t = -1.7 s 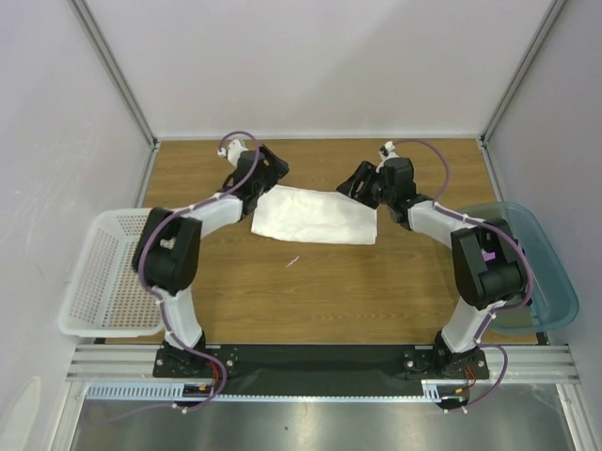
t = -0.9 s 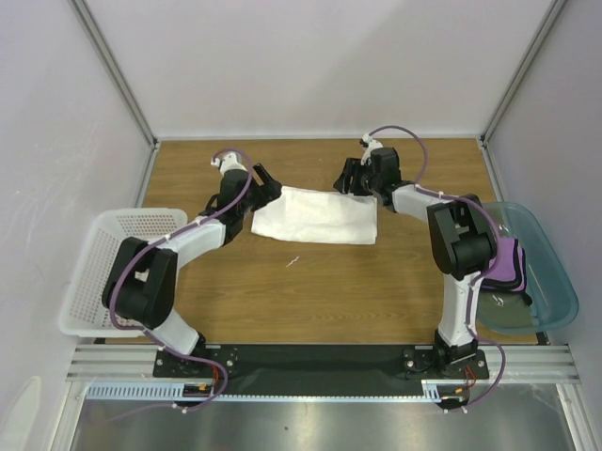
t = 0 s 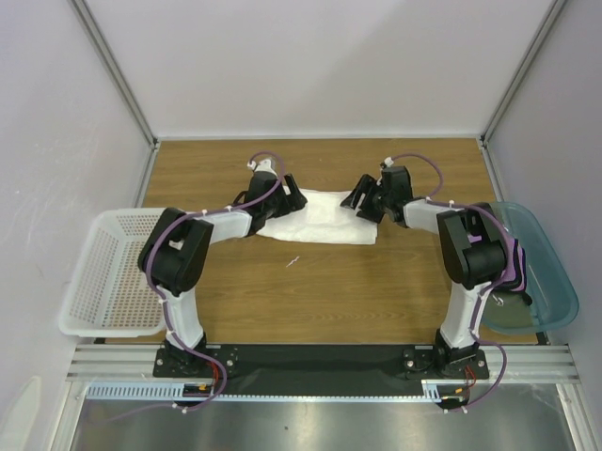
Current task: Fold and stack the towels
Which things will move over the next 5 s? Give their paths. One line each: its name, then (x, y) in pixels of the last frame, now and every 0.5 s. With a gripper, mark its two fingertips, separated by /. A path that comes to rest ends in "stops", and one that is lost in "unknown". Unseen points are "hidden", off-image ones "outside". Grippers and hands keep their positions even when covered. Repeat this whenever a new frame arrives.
teal plastic bin: (513, 268) (513, 268) (513, 268) (513, 268) (513, 268) (513, 268) (513, 268) (513, 268) (513, 269) (500, 278) (495, 275)
folded purple towel: (495, 262) (495, 262) (495, 262) (495, 262) (495, 262) (495, 262) (495, 262) (495, 262) (495, 263) (479, 268) (476, 268)
robot's left gripper: (285, 207)/(306, 200) (284, 210)/(306, 203) (278, 206)/(301, 201) (252, 192)/(279, 187) (246, 210)/(272, 204) stops
robot's right gripper: (342, 204)/(357, 213) (351, 192)/(365, 200) (352, 189)/(367, 195) (365, 182)/(389, 187) (362, 207)/(383, 213) (381, 191)/(405, 202) (474, 194)/(493, 220) (477, 197)/(494, 220) (469, 209)/(474, 214) (430, 233)/(437, 235) (411, 248)/(412, 248)

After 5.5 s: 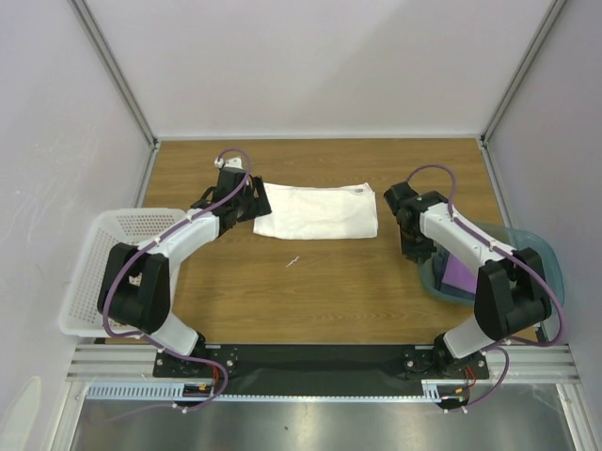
white towel: (316, 212) (316, 212) (316, 212) (316, 212) (316, 212) (316, 212) (318, 212) (335, 208) (398, 216) (446, 258) (480, 282)
teal plastic bin: (491, 272) (491, 280) (490, 289) stops
folded purple towel: (473, 269) (472, 280) (471, 291) stops
robot's left gripper: (243, 213)/(268, 206) (243, 213)/(268, 206) (243, 215)/(268, 208) (241, 215)/(263, 208) (252, 216)/(272, 211) (256, 215)/(274, 211) (268, 213)/(268, 213) (282, 201)/(282, 201) (338, 218)/(338, 218) (396, 252)/(396, 252) (427, 269)/(427, 269)
robot's right gripper: (419, 261)/(421, 260) (419, 277)/(425, 277) (380, 225)/(415, 227) (366, 193)/(394, 197) (359, 200)/(382, 204) (358, 208)/(379, 212) (364, 211)/(364, 211) (384, 185)/(384, 185) (477, 203)/(477, 203) (534, 260)/(534, 260) (558, 282)/(558, 282)

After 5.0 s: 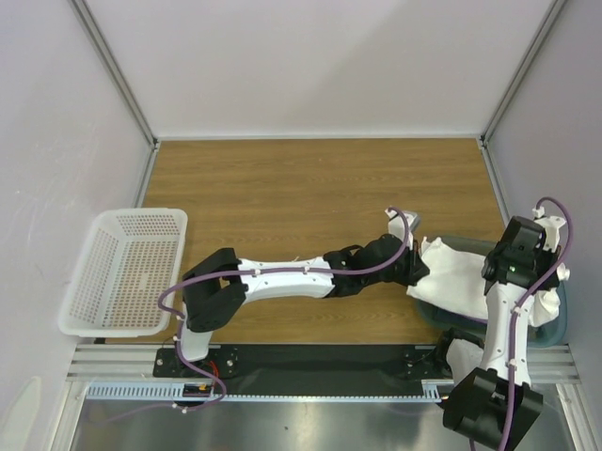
white towel: (483, 284) (484, 287) (487, 291) (483, 294) (483, 293) (483, 293) (483, 293) (483, 293) (483, 293) (481, 294) (474, 293)
robot's left gripper: (428, 270)/(428, 270) (428, 282)/(428, 282) (429, 280)/(433, 282) (415, 263)/(445, 277) (338, 182)/(372, 187) (241, 206)/(273, 201) (217, 218)/(248, 210) stops
robot's right gripper: (558, 283)/(558, 283) (560, 281)/(560, 281) (551, 284)/(563, 289) (546, 223)/(588, 242) (476, 189)/(513, 205) (409, 190)/(438, 199) (405, 199)/(432, 210) (410, 210)/(437, 227) (400, 250)/(429, 267) (401, 255)/(418, 265) (416, 240)/(423, 244)

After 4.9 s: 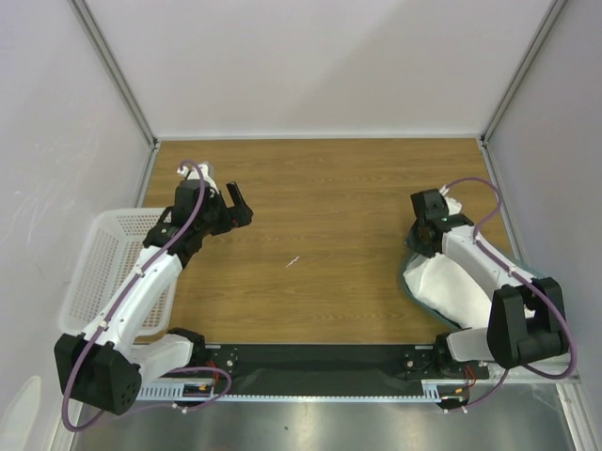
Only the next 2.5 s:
white towel: (472, 294) (485, 286) (490, 279) stops
teal plastic bin: (481, 291) (497, 285) (501, 278) (499, 274) stops
robot's left gripper: (221, 221)/(250, 212) (222, 219)/(251, 209) (226, 221)/(255, 213) (227, 221)/(255, 212) (220, 204)/(249, 196) (197, 196)/(229, 187)
robot's right gripper: (411, 245)/(420, 250) (450, 222)/(455, 228) (473, 210)/(476, 218) (484, 208)/(490, 223) (480, 145)/(502, 171) (390, 175)/(420, 173)

